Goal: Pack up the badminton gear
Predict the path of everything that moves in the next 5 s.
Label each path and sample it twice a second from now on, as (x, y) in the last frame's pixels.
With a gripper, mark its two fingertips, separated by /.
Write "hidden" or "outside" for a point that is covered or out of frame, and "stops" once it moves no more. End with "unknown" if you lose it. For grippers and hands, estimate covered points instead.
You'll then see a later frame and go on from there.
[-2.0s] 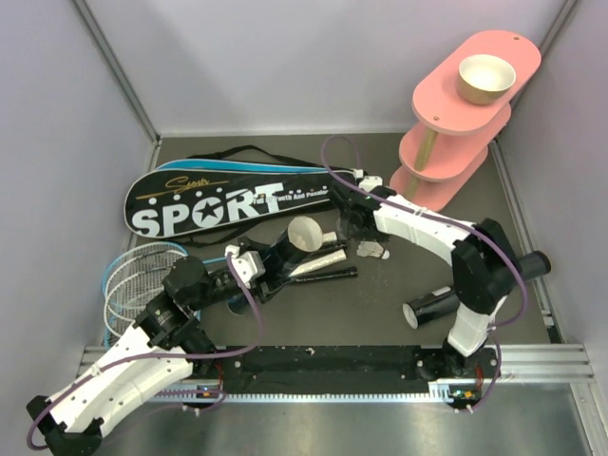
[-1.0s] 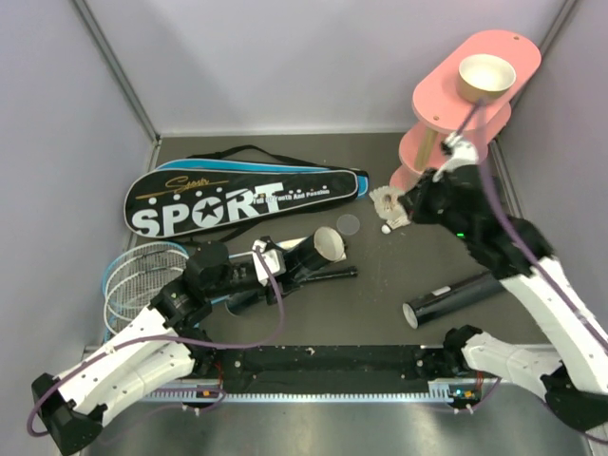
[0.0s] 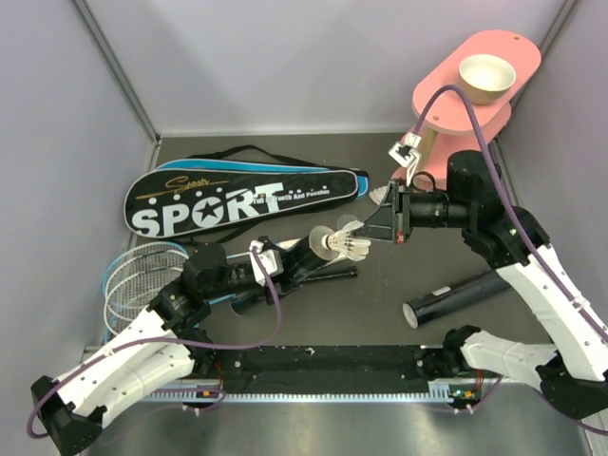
white feather shuttlecock: (346, 243) (334, 242) (322, 241) (317, 234) (310, 234) (311, 235) (314, 236) stops
white feather shuttlecock: hidden hidden (394, 220) (394, 220) (394, 220) (392, 219) (395, 219) (390, 224) (385, 231) (381, 235) (380, 226)
robot's left gripper: (297, 257)/(305, 284) (297, 257)/(304, 285) (296, 257)/(304, 284) (287, 249)/(298, 275) (286, 250)/(298, 277) (287, 252)/(298, 278) stops
robot's right gripper: (350, 232)/(350, 232) (331, 236)/(342, 229) (312, 243)/(334, 229) (390, 210)/(424, 211) (404, 217)/(421, 229) (396, 202)/(409, 210) (396, 193)/(409, 201) (392, 205)/(403, 215) (382, 215)/(393, 225) (384, 224)/(395, 235) (380, 226)/(380, 226)

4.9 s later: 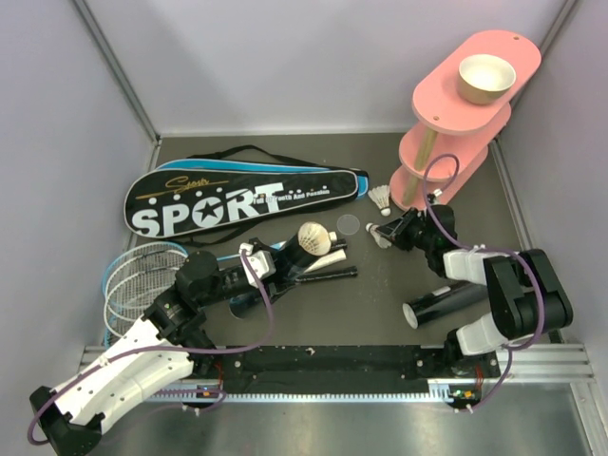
black shuttlecock tube with teal print: (277, 271) (279, 270) (279, 271) (279, 271) (278, 272) (275, 271) (270, 265) stops
white feather shuttlecock: (379, 235) (386, 188) (360, 217) (337, 230) hidden (316, 234) (309, 227) (303, 224) stops
white feather shuttlecock: (380, 199) (380, 199) (380, 199) hidden hidden hidden hidden (380, 199) (380, 199) (385, 210) (392, 227)
robot's left gripper: (290, 255)/(300, 282) (291, 254)/(302, 280) (292, 254)/(302, 280) (293, 255)/(302, 281) (294, 257)/(303, 283) (291, 257)/(301, 283) (283, 248)/(296, 273) (275, 242)/(290, 266) stops
robot's right gripper: (378, 229)/(379, 230) (388, 196)/(388, 196) (374, 217)/(374, 217) (344, 239)/(344, 239) (310, 246)/(317, 236) (296, 256)/(306, 245) (349, 183)/(385, 175) (343, 176)/(358, 171) (366, 178)/(370, 176) (373, 201)/(377, 199) (389, 239)/(398, 237)

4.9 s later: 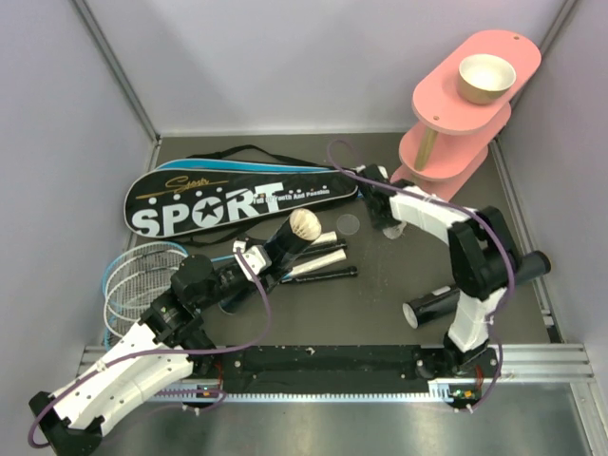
white feather shuttlecock: (305, 224) (306, 225) (307, 225) (307, 225) (309, 226) (312, 226) (315, 231) hidden hidden hidden hidden
white feather shuttlecock: (392, 227) hidden hidden (425, 234) (396, 223) (367, 213) (346, 220) (329, 232) hidden (317, 233) (308, 226)
robot's left gripper: (277, 244)/(292, 268) (279, 245)/(293, 269) (279, 245)/(293, 269) (278, 245)/(293, 269) (279, 245)/(294, 270) (282, 247)/(295, 271) (285, 250)/(297, 275) (288, 254)/(299, 279) (289, 254)/(300, 280) (287, 253)/(298, 278) (276, 244)/(291, 268)
robot's right gripper: (383, 227)/(390, 225) (395, 233)/(412, 230) (430, 233)/(450, 247) (422, 224)/(433, 237) (422, 227)/(422, 227) (366, 222)/(366, 222) (344, 226)/(344, 226) (329, 248)/(331, 246) (302, 239)/(314, 227) (291, 246)/(307, 233) (346, 186)/(366, 185)

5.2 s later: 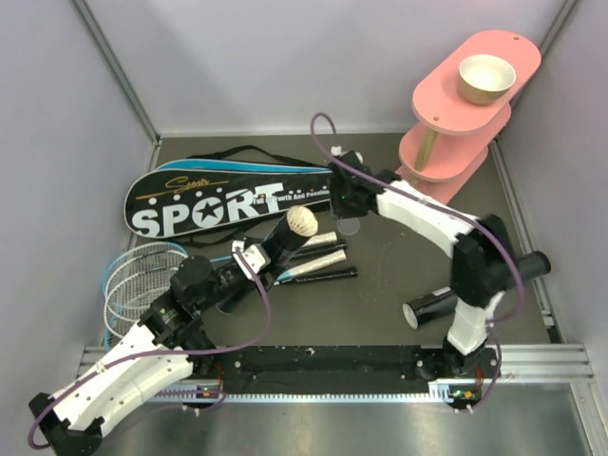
black shuttlecock tube with teal print: (266, 260) (266, 260) (266, 260) (266, 260) (269, 262) (272, 265) (274, 267) (273, 268) (272, 270) (270, 275) (268, 278)
white feather shuttlecock: (302, 220) (302, 220) (302, 220) (302, 220) (309, 223) (314, 227) (314, 232) (313, 234) hidden hidden hidden
clear round tube lid: (348, 224) (348, 224) (348, 224) (354, 217) (346, 198) (318, 226) (314, 231) (312, 234) (308, 238) (304, 246) (302, 250)
robot's left gripper: (273, 241)/(289, 265) (273, 241)/(289, 264) (273, 241)/(289, 264) (273, 241)/(289, 264) (278, 244)/(292, 267) (283, 249)/(295, 274) (285, 251)/(297, 277) (284, 251)/(296, 277) (284, 255)/(295, 281) (283, 259)/(294, 285) (281, 263)/(291, 290)
robot's right gripper: (336, 215)/(348, 213) (334, 215)/(339, 215) (335, 224)/(340, 224) (344, 219)/(344, 219) (337, 211)/(337, 211) (313, 236)/(313, 236) (309, 241)/(309, 241) (306, 242)/(306, 242) (299, 249)/(299, 249) (294, 248)/(294, 247) (285, 249)/(285, 249)

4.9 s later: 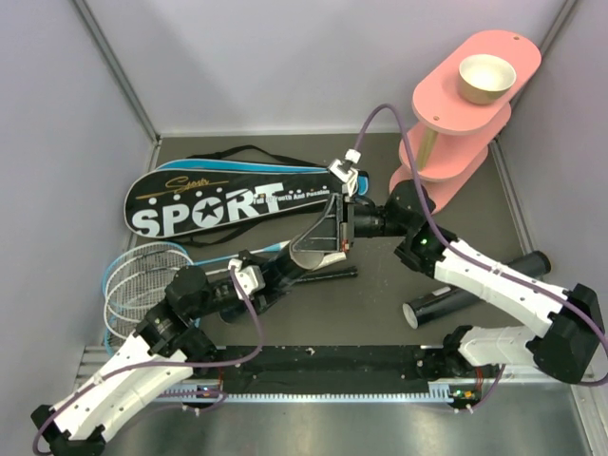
black shuttlecock tube with teal print: (269, 279) (266, 273) (265, 267) (270, 263) (301, 268) (346, 264) (322, 245) (320, 251) (357, 258) (416, 257) (455, 255)
clear round tube lid: (305, 252) (295, 243) (293, 230) (301, 217) (342, 214) (392, 204) (320, 152) (307, 156) (352, 175) (373, 239) (387, 283)
robot's left gripper: (282, 264)/(292, 290) (276, 258)/(289, 283) (273, 251)/(287, 274) (275, 246)/(291, 269) (318, 256)/(330, 280) (356, 249)/(372, 270) (328, 226)/(345, 232) (318, 226)/(336, 230) (233, 218)/(266, 220) (218, 220)/(254, 224) (226, 226)/(262, 233)
robot's right gripper: (290, 248)/(290, 248) (277, 242)/(277, 242) (270, 231)/(270, 231) (281, 217)/(281, 217) (351, 216)/(369, 208) (421, 240)/(454, 234) (325, 299)/(343, 275) (302, 260)/(314, 253) (339, 267)/(355, 269) (408, 254)/(418, 271) (447, 254)/(459, 271)

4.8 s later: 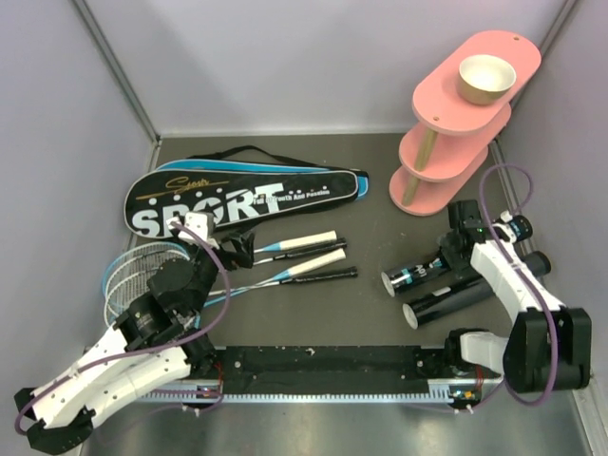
black SPORT racket bag: (233, 201) (233, 201) (233, 201) (233, 201) (233, 201) (233, 200) (237, 200) (243, 205) (243, 207) (246, 207) (254, 205)
robot's left gripper: (217, 223)/(254, 229) (239, 222)/(272, 220) (226, 221)/(247, 203) (194, 233)/(217, 219) (198, 239)/(225, 231) (195, 246)/(223, 237) (239, 240)/(258, 225) (271, 209)/(275, 191) (255, 206)/(258, 183) (246, 213)/(254, 195) (213, 230)/(224, 206)
robot's right gripper: (446, 250)/(457, 268) (442, 249)/(459, 270) (415, 224)/(447, 240) (295, 233)/(310, 210) (291, 224)/(293, 207) (287, 205)/(287, 203) (288, 196)/(288, 196) (298, 204)/(298, 204) (297, 209)/(297, 209) (299, 216)/(299, 216) (301, 196)/(301, 196)

